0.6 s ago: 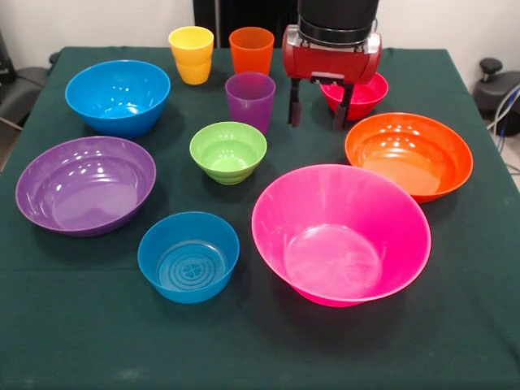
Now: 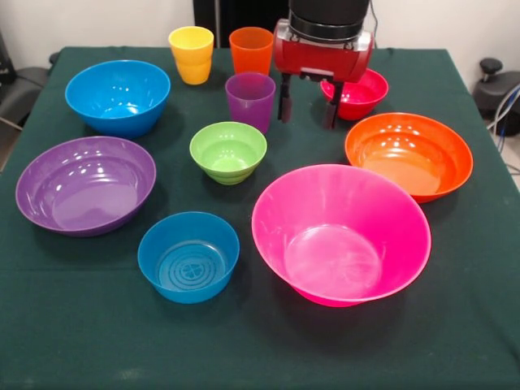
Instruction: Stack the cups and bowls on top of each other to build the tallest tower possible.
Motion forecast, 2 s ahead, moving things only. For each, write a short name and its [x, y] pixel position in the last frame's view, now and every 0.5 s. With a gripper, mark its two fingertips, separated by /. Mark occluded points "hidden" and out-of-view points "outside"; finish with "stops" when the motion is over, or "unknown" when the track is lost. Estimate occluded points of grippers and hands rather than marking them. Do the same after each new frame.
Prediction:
red robot gripper: [285, 122]/[329, 128] [280, 120]/[324, 128] [280, 120]/[324, 127] [278, 119]/[322, 127] [272, 115]/[316, 124]

